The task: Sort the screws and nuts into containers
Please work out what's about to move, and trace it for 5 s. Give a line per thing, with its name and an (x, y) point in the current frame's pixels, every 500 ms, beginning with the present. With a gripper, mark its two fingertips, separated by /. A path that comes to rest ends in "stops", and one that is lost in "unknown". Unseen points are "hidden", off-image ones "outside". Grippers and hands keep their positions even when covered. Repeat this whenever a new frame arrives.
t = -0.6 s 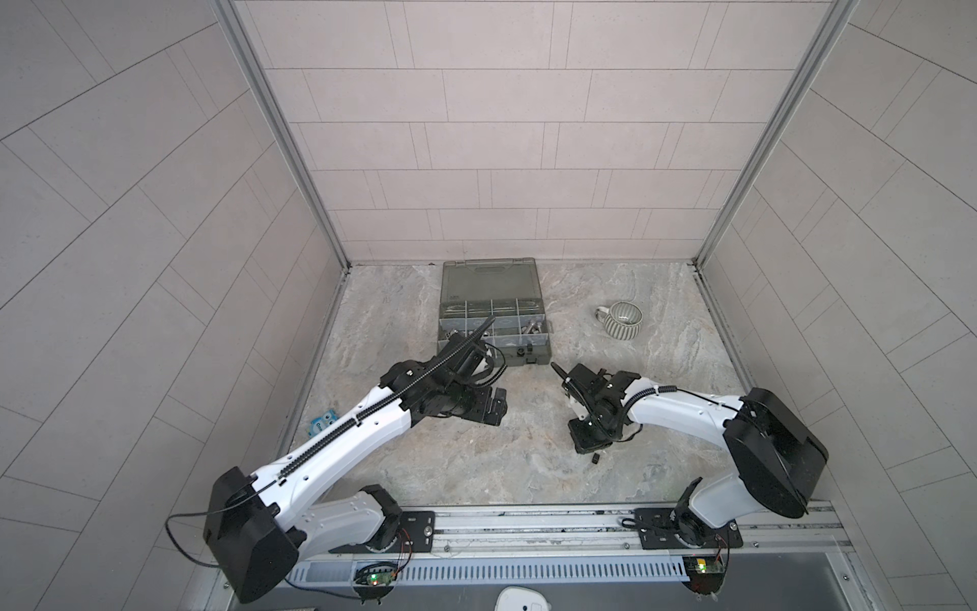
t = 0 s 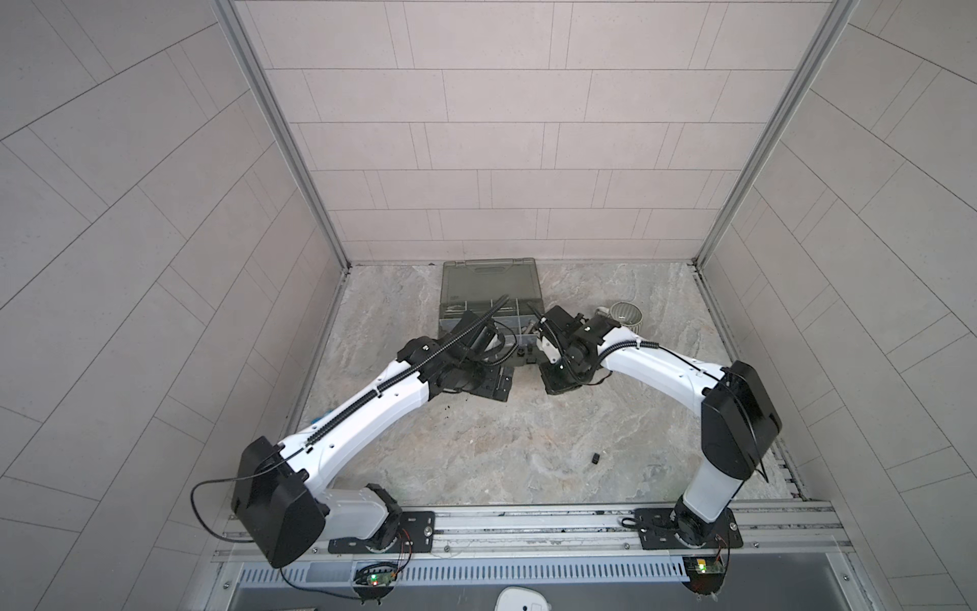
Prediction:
small black nut 1: (550, 391) (541, 373) (532, 355) (524, 350) stops
small black nut 2: (595, 458) (595, 458) (595, 458) (595, 458) (595, 458) (595, 458) (595, 458) (600, 458) (574, 405) (524, 345) (521, 350)
left gripper: (505, 400)/(510, 383) (499, 380)/(503, 364) (493, 359)/(496, 345) (494, 360)/(497, 347) (504, 378)/(508, 365) (507, 388)/(513, 375) (508, 392)/(513, 378) (507, 391)/(511, 379) (505, 385)/(510, 373) (466, 360)/(469, 345) (442, 354)/(444, 339)
right gripper: (551, 394)/(548, 386) (543, 376)/(540, 369) (535, 357)/(531, 351) (561, 389)/(557, 381) (592, 443)/(588, 434) (595, 461)/(594, 450) (597, 463)/(594, 453) (601, 461)/(598, 454) (576, 408)/(571, 400) (525, 348)/(522, 341) (543, 338)/(540, 330)

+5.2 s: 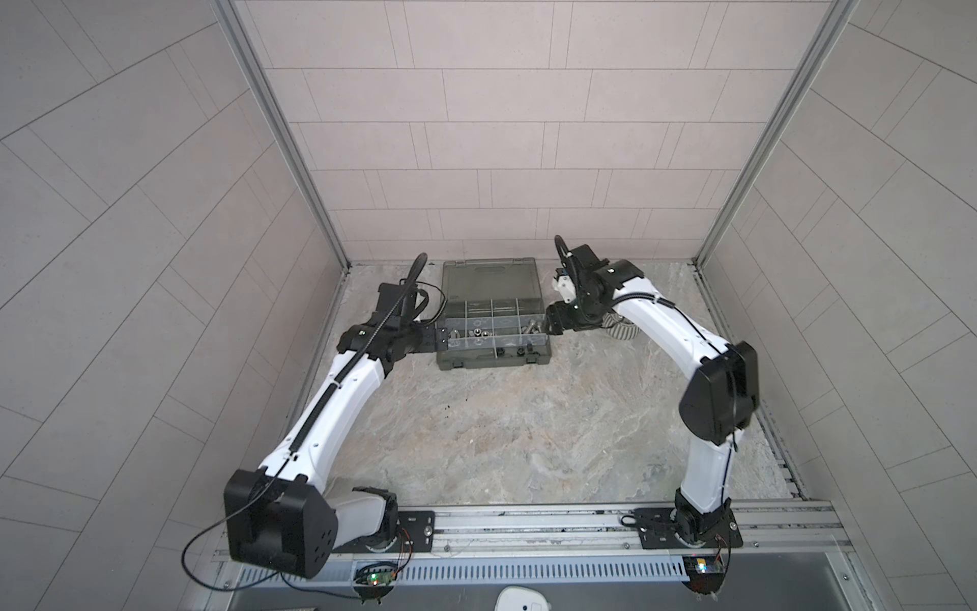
left gripper: (432, 351)/(433, 336) (421, 372)/(422, 358) stops
right gripper: (550, 335)/(547, 325) (607, 366)/(605, 356) (633, 374)/(632, 364) stops

